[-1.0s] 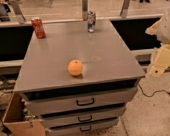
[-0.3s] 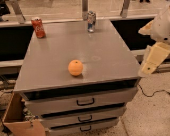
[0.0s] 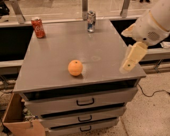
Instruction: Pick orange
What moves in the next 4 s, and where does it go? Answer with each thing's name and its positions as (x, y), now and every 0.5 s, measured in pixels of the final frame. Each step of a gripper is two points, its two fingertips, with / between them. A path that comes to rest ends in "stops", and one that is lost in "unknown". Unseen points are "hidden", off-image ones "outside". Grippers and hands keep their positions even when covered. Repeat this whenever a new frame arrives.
orange: (75, 68) (75, 68) (75, 68) (75, 68) (75, 68) (75, 68) (75, 68) (74, 69) (78, 64)
robot gripper: (123, 71)/(122, 33) (103, 70)/(106, 36) (90, 70)/(94, 39) (83, 75)/(88, 43) (78, 77)/(83, 47) (73, 79)/(79, 52) (68, 80)/(74, 56) (69, 76)/(72, 61) (72, 69)/(75, 57)

